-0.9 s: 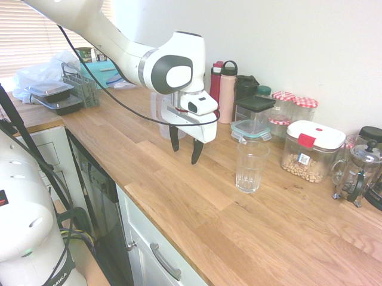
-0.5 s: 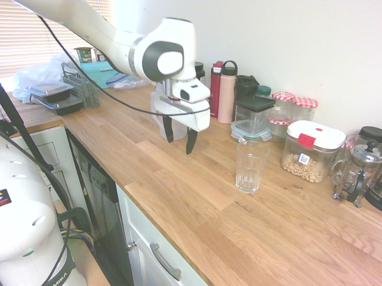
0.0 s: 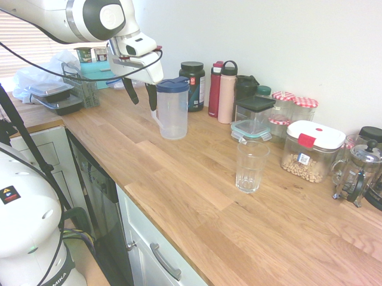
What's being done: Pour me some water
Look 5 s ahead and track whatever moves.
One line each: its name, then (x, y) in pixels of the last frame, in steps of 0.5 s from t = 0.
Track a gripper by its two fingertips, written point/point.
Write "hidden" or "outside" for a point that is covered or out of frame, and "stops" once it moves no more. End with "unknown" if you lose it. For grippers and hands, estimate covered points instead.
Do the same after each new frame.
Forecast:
clear pitcher with blue lid: (172, 108) (172, 108) (172, 108) (172, 108) (170, 106) (164, 99) (163, 107) (175, 138) (222, 156) (268, 160) (281, 158)
white gripper with black fingers: (137, 104)/(153, 110) (147, 104)/(163, 110) (150, 105)/(162, 111) (151, 106)/(161, 111) (151, 105)/(160, 110) (143, 94)/(152, 99) (133, 98)/(145, 104) (141, 131)/(155, 140) (198, 149)/(216, 152) (258, 148)/(275, 139) (268, 134)/(284, 119)

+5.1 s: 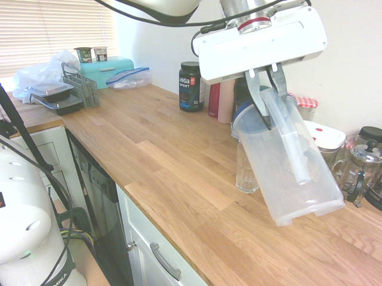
clear pitcher with blue lid: (285, 158) (294, 152) (290, 155) (286, 158) (280, 156) (255, 134) (212, 144) (181, 110) (171, 101) (169, 106) (171, 109)
white gripper with black fingers: (270, 129)/(286, 114) (277, 121)/(293, 105) (275, 125)/(290, 109) (273, 130)/(287, 114) (266, 129)/(281, 114) (240, 115)/(256, 108) (188, 129)/(201, 136) (154, 102)/(165, 108) (149, 94)/(158, 98) (149, 100)/(157, 105) (153, 105)/(161, 110)

